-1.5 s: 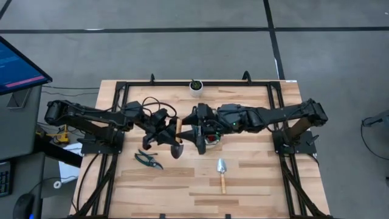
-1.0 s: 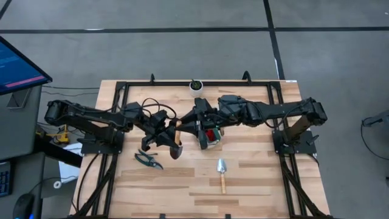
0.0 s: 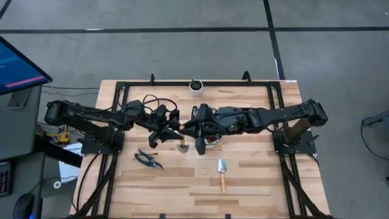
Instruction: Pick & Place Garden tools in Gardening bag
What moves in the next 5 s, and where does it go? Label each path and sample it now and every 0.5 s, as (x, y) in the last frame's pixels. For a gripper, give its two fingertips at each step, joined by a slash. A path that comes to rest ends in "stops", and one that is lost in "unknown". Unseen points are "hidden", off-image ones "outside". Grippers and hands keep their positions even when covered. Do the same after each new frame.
wide trowel with wooden handle: (182, 141) (181, 133) (180, 126) (179, 117) (180, 99) (184, 101) (190, 103) (192, 106) (193, 109) (193, 112) (194, 113)
robot's left gripper: (188, 132)/(184, 137) (187, 132)/(186, 134) (184, 133)/(183, 134) (184, 114)/(183, 115) (184, 90)/(185, 91) (183, 94)/(183, 95) (190, 97)/(190, 97) (191, 102)/(192, 103) (192, 106)/(193, 107) (193, 106)/(195, 109) (190, 107)/(195, 113)
robot's right gripper: (179, 131)/(179, 128) (180, 129)/(181, 126) (199, 120)/(200, 110) (205, 120)/(207, 113) (197, 123)/(198, 118) (196, 119)/(198, 115) (196, 120)/(198, 115) (196, 120)/(198, 116) (196, 122)/(198, 117) (197, 127)/(199, 122) (201, 139)/(202, 133)

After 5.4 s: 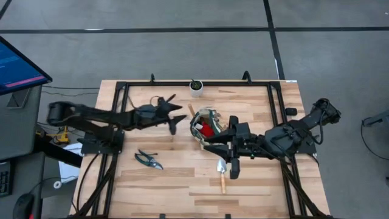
shiny trowel with wooden handle: (222, 175) (222, 175) (222, 175) (221, 175) (216, 177) (214, 172) (205, 163) (200, 159) stops
robot's left gripper: (183, 107)/(187, 115) (163, 123)/(165, 131) (161, 121)/(162, 129) (161, 122)/(161, 130) (161, 124)/(161, 131) (161, 123)/(161, 131) (161, 123)/(161, 131) (162, 131)/(160, 139) (176, 146)/(177, 152) (189, 157)/(193, 163) (194, 159)/(199, 165)
robot's right gripper: (203, 146)/(204, 140) (221, 151)/(224, 148) (217, 180)/(226, 176) (218, 188)/(227, 184) (221, 193)/(224, 191) (219, 187)/(226, 183) (219, 185)/(219, 185) (218, 185)/(218, 185) (227, 175)/(227, 175) (232, 174)/(232, 174) (237, 182)/(237, 182)

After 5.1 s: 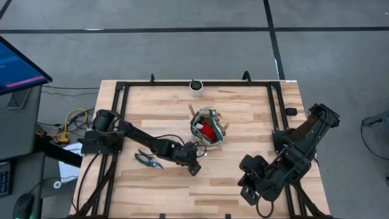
shiny trowel with wooden handle: (200, 159) (195, 162) (189, 163) (179, 151) (180, 150) (184, 154) (186, 156) (187, 157) (188, 158) (203, 147) (198, 130)
robot's left gripper: (193, 160)/(198, 165) (188, 166)/(191, 170) (179, 174)/(180, 175) (166, 162)/(167, 163) (161, 168)/(161, 168) (169, 170)/(170, 170) (177, 164)/(178, 164) (178, 162)/(179, 162) (179, 161)/(180, 160) (182, 144)/(181, 144) (185, 115)/(182, 123)
robot's right gripper: (238, 183)/(238, 183) (237, 185)/(237, 185) (235, 183)/(235, 183) (212, 166)/(213, 165) (208, 162)/(208, 158) (197, 165)/(195, 157) (188, 163)/(187, 153) (184, 161)/(182, 151) (184, 161)/(183, 158) (197, 152)/(197, 149) (192, 127)/(194, 124)

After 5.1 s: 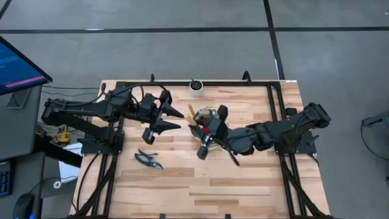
shiny trowel with wooden handle: (196, 127) (195, 124) (194, 123) (194, 124) (193, 124) (188, 130) (182, 137) (191, 133) (196, 129) (197, 131) (198, 135)
robot's left gripper: (185, 116)/(182, 125) (190, 114)/(187, 125) (190, 107)/(187, 119) (194, 107)/(191, 118) (189, 115)/(188, 118) (188, 118)/(187, 121) (184, 131)/(182, 133) (191, 129)/(190, 131) (193, 119)/(192, 121) (196, 121)/(195, 123) (198, 128)/(197, 130)
robot's right gripper: (190, 125)/(192, 122) (188, 122)/(190, 119) (186, 121)/(188, 118) (185, 122)/(186, 119) (185, 124)/(186, 121) (185, 135)/(189, 123) (211, 161)/(213, 141) (213, 153)/(217, 135) stops

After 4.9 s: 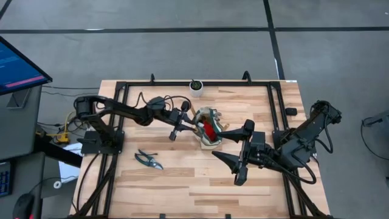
robot's left gripper: (197, 127)/(197, 129) (198, 134)/(196, 137) (199, 131)/(195, 138) (195, 119)/(189, 133) (163, 125)/(163, 138) (140, 152)/(149, 158) (140, 151)/(151, 151) (142, 152)/(150, 149) (141, 156)/(150, 153) (142, 155)/(150, 152) (147, 153)/(150, 152)
robot's right gripper: (212, 151)/(217, 134) (212, 150)/(216, 133) (213, 153)/(217, 136) (213, 155)/(217, 137) (213, 153)/(217, 135) (215, 154)/(220, 136) (218, 161)/(222, 142) (220, 165)/(223, 146) (224, 168)/(226, 148) stops

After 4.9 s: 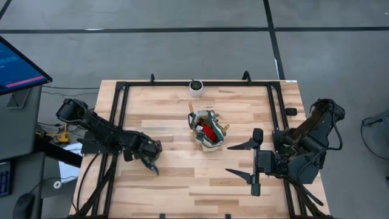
green pruning shears: (149, 162) (150, 161) (165, 141) (165, 146) (164, 149) (164, 147) (165, 143) (167, 141) (169, 140) (172, 138) (182, 132)
robot's left gripper: (146, 154)/(151, 152) (152, 150)/(153, 150) (166, 131)/(167, 131) (169, 140)/(169, 141) (162, 144)/(161, 145) (161, 143)/(160, 144) (163, 137)/(162, 138) (166, 136)/(164, 137) (168, 136)/(167, 137) (173, 135)/(172, 137) (176, 134)/(170, 143)
robot's right gripper: (226, 169)/(227, 149) (225, 167)/(227, 148) (217, 150)/(222, 133) (200, 140)/(202, 124) (176, 134)/(175, 120) (166, 138)/(165, 125) (167, 139)/(166, 126) (166, 136)/(166, 123) (167, 136)/(167, 126) (168, 132)/(168, 130) (172, 129)/(172, 127)

